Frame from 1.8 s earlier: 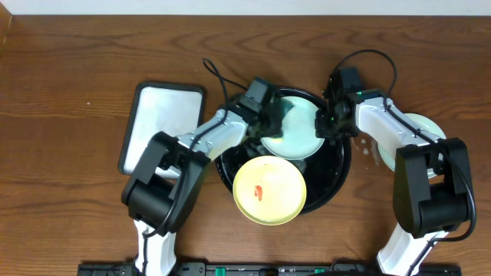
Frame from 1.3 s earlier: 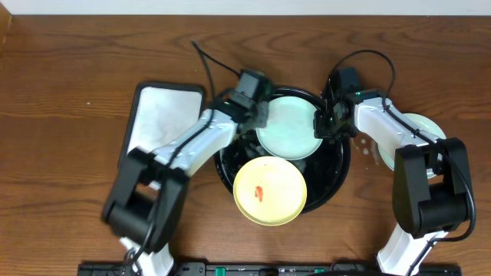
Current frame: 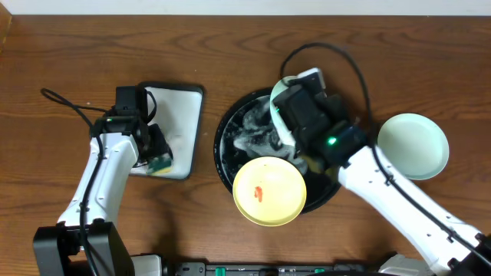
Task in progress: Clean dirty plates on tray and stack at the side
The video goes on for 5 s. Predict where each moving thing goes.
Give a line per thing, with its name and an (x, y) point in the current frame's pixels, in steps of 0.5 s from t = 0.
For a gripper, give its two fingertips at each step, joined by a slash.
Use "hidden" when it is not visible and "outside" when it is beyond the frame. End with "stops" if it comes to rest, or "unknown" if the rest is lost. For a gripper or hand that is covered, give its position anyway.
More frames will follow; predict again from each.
pale green plate: (292, 112) (301, 113) (303, 113) (304, 113) (306, 113) (314, 113) (323, 113) (361, 112) (398, 128) (414, 146) (414, 146)
robot's right gripper: (328, 102)/(328, 102) (320, 103)/(320, 103) (322, 101)/(322, 101) (321, 101)/(321, 101) (323, 101)/(323, 101) (324, 100)/(324, 100) (336, 109)/(336, 109) (399, 114)/(399, 114) (446, 155)/(446, 155) (428, 125)/(441, 138) (321, 164)/(337, 164)

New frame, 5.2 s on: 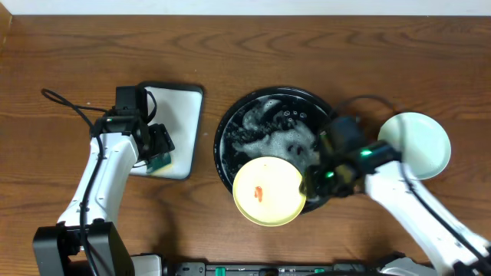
yellow plate: (269, 191) (268, 190) (276, 164) (280, 155) stops
green and yellow sponge: (159, 163) (159, 163) (159, 163) (159, 163) (159, 163) (159, 162) (160, 159) (164, 159) (178, 156) (200, 146) (252, 148)
rectangular tray of white foam: (163, 130) (163, 130) (163, 130) (163, 130) (163, 130) (163, 130) (163, 130) (165, 136) (168, 140) stops
robot's left gripper: (136, 155)/(164, 143) (136, 155)/(164, 143) (136, 155)/(164, 143) (136, 154)/(165, 142) (159, 154)/(184, 140) (147, 155)/(173, 141) (149, 152)/(160, 147) (159, 143)/(161, 142) (160, 142)/(162, 141) (199, 138)/(201, 138) (273, 139)/(275, 139)
robot's right gripper: (301, 191)/(318, 191) (303, 194)/(303, 194) (311, 144)/(311, 144) (314, 147)/(325, 146) (308, 149)/(316, 149) (311, 148)/(311, 148) stops

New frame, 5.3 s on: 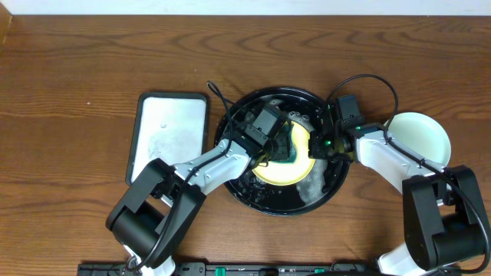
green and yellow sponge: (283, 150) (268, 154) (269, 154) (271, 154) (272, 154) (268, 145) (261, 145) (262, 145) (264, 145) (266, 143) (271, 145)
robot's left gripper: (286, 149)/(288, 148) (267, 151)/(269, 151) (285, 143)/(287, 143) (296, 154)/(297, 154) (273, 153)/(274, 153) (263, 143)/(264, 143) (236, 120)/(237, 121) (248, 127)/(265, 128) (254, 135)/(269, 136) (260, 134)/(263, 134) (268, 135)/(271, 135)

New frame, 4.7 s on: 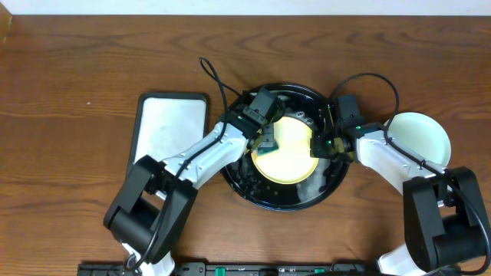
green and yellow sponge: (266, 143) (274, 146) (280, 152) (292, 154) (280, 145) (264, 157) (245, 160) (190, 151) (166, 161) (161, 163) (159, 165)
robot's left gripper: (261, 134)/(264, 134) (270, 137)/(273, 137) (279, 142)/(281, 143) (294, 146)/(296, 146) (275, 133)/(277, 133) (259, 148)/(261, 148) (246, 149)/(248, 148) (178, 129)/(180, 128) (160, 146)/(181, 141) (163, 139)/(168, 138) (164, 152)/(168, 151)
robot's right gripper: (316, 149)/(316, 149) (322, 148)/(322, 148) (321, 148)/(321, 148) (321, 148)/(321, 148) (321, 148)/(321, 148) (319, 149)/(319, 149) (318, 150)/(318, 150) (318, 150)/(318, 150) (318, 150)/(318, 150) (320, 147)/(320, 147) (326, 142)/(326, 142)

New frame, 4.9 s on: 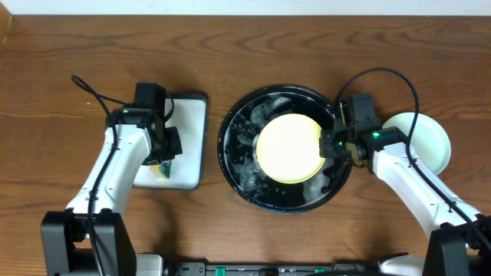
yellow plate: (291, 149) (293, 149) (299, 145) (302, 144) (303, 143) (304, 141) (307, 138) (308, 138) (307, 137) (307, 135) (306, 133)
robot's left gripper: (165, 153)/(169, 152) (148, 144)/(152, 143) (157, 149)/(169, 145) (150, 153)/(178, 144) stops
robot's right gripper: (325, 142)/(325, 142) (327, 141)/(327, 141) (333, 135)/(333, 135) (335, 131)/(335, 131) (322, 133)/(322, 133) (322, 128)/(322, 128) (320, 123)/(320, 123) (320, 122)/(320, 122) (320, 122)/(320, 122) (319, 120)/(319, 120) (323, 119)/(323, 119)

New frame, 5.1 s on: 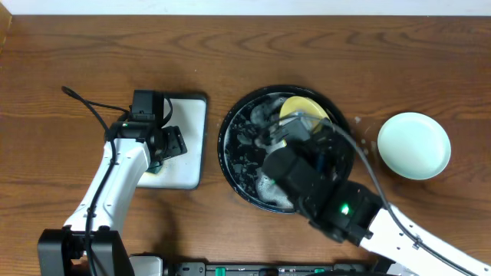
yellow plate: (305, 133) (330, 132) (417, 133) (414, 146) stops
robot's right gripper: (326, 121)/(326, 121) (368, 122)/(368, 122) (455, 142)/(455, 142) (445, 135)/(456, 148) (361, 129)/(380, 127) (332, 149)/(366, 137) (351, 163)/(397, 138) (351, 169)/(396, 151) (340, 168)/(381, 153) stops

